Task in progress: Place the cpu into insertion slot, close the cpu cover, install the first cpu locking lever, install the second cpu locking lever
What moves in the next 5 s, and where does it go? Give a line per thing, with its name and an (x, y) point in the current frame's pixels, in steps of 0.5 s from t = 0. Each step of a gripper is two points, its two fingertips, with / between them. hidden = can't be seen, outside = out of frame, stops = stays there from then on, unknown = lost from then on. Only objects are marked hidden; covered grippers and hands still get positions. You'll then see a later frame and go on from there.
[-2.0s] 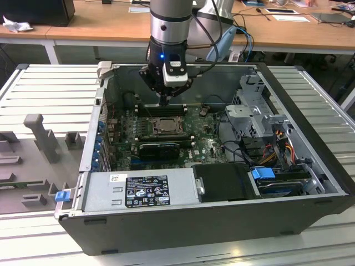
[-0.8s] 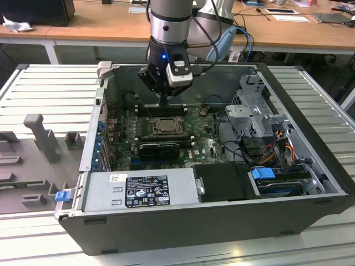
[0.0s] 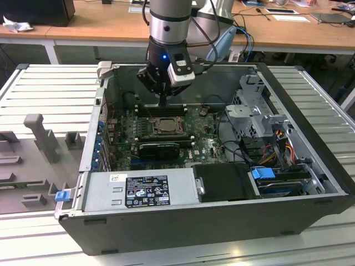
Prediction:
gripper: (163, 106)/(163, 106) (163, 106)/(162, 106) (163, 106)/(162, 106) (162, 106)/(162, 106) (160, 107)/(160, 107) (159, 107)/(159, 107) (158, 107)/(158, 107) (157, 107)/(156, 107) (154, 107)/(154, 107) (149, 107)/(148, 107) (145, 107)/(145, 108)

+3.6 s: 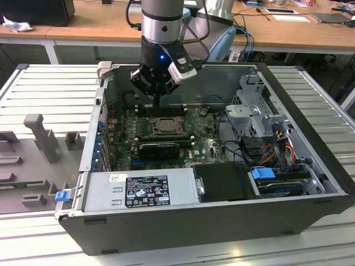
gripper: (157, 107)/(156, 107) (154, 107)/(153, 107) (148, 107)/(147, 107) (145, 108)/(145, 108) (142, 109)/(142, 109) (138, 109)/(137, 109) (137, 107)/(137, 107) (138, 105)/(138, 105) (140, 105)/(140, 105) (142, 105)/(142, 105) (144, 105)/(144, 105)

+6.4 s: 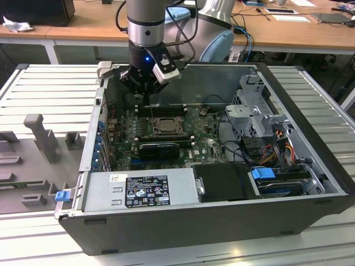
metal CPU locking lever: (151, 109) (152, 109) (152, 109) (153, 109) (153, 109) (153, 109) (154, 109) (156, 110) (159, 111) (162, 112) (165, 112)

